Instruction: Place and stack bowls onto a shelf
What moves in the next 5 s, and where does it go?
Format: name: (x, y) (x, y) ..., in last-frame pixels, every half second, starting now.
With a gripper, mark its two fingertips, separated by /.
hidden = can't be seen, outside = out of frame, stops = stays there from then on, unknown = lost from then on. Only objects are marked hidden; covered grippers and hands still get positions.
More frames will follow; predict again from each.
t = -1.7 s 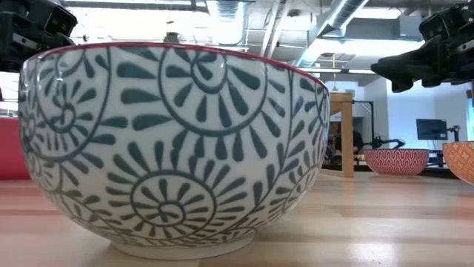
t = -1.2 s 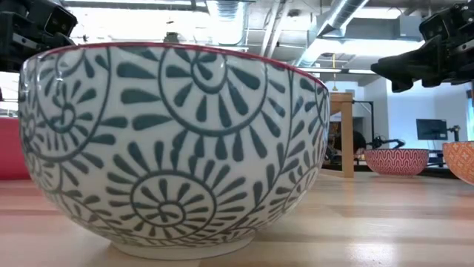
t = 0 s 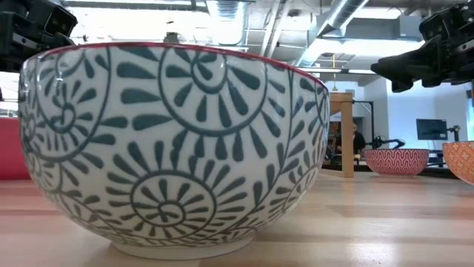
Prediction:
robot's left gripper: (116, 66)/(116, 66) (116, 66)/(116, 66) (116, 66)/(116, 66) (117, 67)/(117, 67) outside outside (62, 41)/(66, 14) (20, 86)/(20, 76) (35, 122)/(32, 121) (8, 153)/(4, 155) (6, 158)/(6, 158)

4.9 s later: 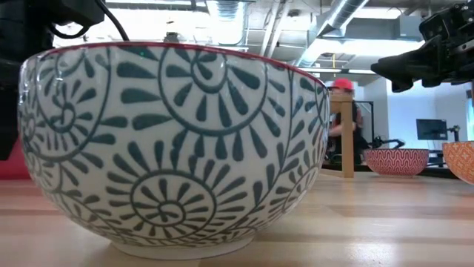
plain red bowl: (24, 148) (24, 145) (67, 67) (156, 26) hidden hidden hidden hidden hidden hidden hidden
robot's left gripper: (6, 158)/(5, 158) (9, 139)/(8, 139) (55, 37)/(55, 37) (161, 29)/(161, 29) (187, 80)/(187, 80) (183, 82)/(183, 82) (184, 83)/(184, 83) (195, 82)/(194, 82) (199, 68)/(198, 67) (209, 14)/(211, 5) (165, 2)/outside

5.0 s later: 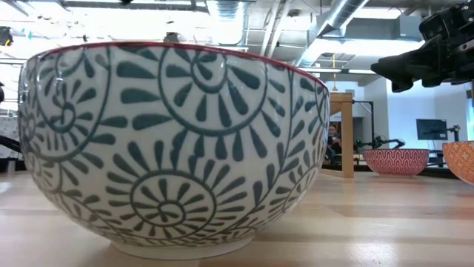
plain green bowl: hidden hidden hidden hidden hidden hidden hidden hidden hidden (261, 40) (228, 8)
robot's left gripper: (165, 2)/outside (149, 36)/(153, 15) (196, 104)/(213, 87) (205, 138)/(225, 125) (203, 111)/(221, 98) (196, 129)/(215, 118) (193, 131)/(211, 121) (196, 134)/(214, 123) (212, 156)/(230, 145) (226, 107)/(226, 107) outside

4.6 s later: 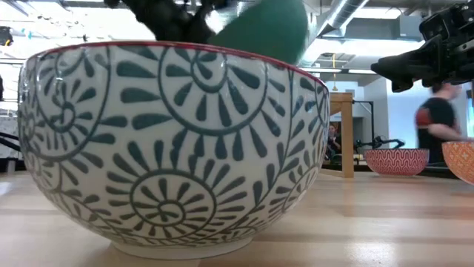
plain green bowl: (261, 40) (219, 0) (206, 33) (204, 41) (203, 49) (204, 53) hidden hidden hidden hidden hidden
robot's left gripper: (226, 78)/(226, 78) (203, 1)/(203, 1) (187, 44)/(187, 44) (177, 59)/(177, 59) (179, 64)/(179, 64) (185, 68)/(185, 68) (181, 69)/(185, 67) (185, 56)/(191, 51) (186, 10)/(191, 3) outside outside

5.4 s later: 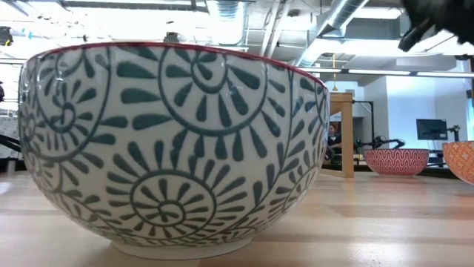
robot's right gripper: outside outside outside (318, 18)/(323, 25) (319, 25)/(324, 32) (331, 46)/(338, 52) (405, 108)/(418, 108) (408, 128)/(422, 129) (407, 129)/(418, 131) (417, 140)/(429, 141) (406, 152)/(417, 154)

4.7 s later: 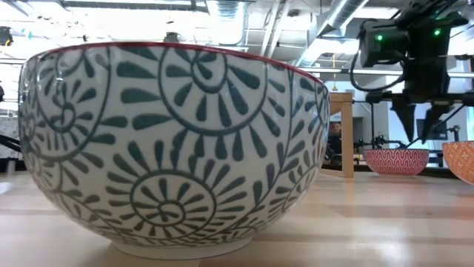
red and white patterned bowl: (396, 162) (396, 162) (389, 145) (376, 112) (341, 61) (308, 40) hidden hidden hidden hidden hidden
robot's right gripper: (413, 142)/(425, 144) (411, 157)/(422, 159) (412, 161)/(415, 162) (402, 121)/(404, 122) (350, 56)/(351, 57) (301, 66)/(303, 67) (295, 93)/(297, 94) (301, 93)/(304, 94) (302, 80)/(307, 83) (318, 36)/(328, 47) outside

